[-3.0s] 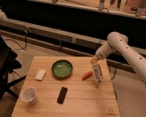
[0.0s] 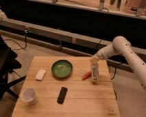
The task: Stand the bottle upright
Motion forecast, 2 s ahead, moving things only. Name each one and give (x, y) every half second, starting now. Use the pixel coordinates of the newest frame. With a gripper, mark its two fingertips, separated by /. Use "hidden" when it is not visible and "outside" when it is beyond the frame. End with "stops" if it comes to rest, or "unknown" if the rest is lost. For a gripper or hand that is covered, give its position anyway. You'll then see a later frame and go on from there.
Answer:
clear plastic bottle with white label: (95, 71) (94, 71) (94, 69) (94, 69) (95, 68)
robot's right gripper: (91, 62)/(91, 61) (91, 62)/(91, 61) (91, 60)/(91, 60) (90, 62)/(91, 58) (92, 66)/(96, 55)

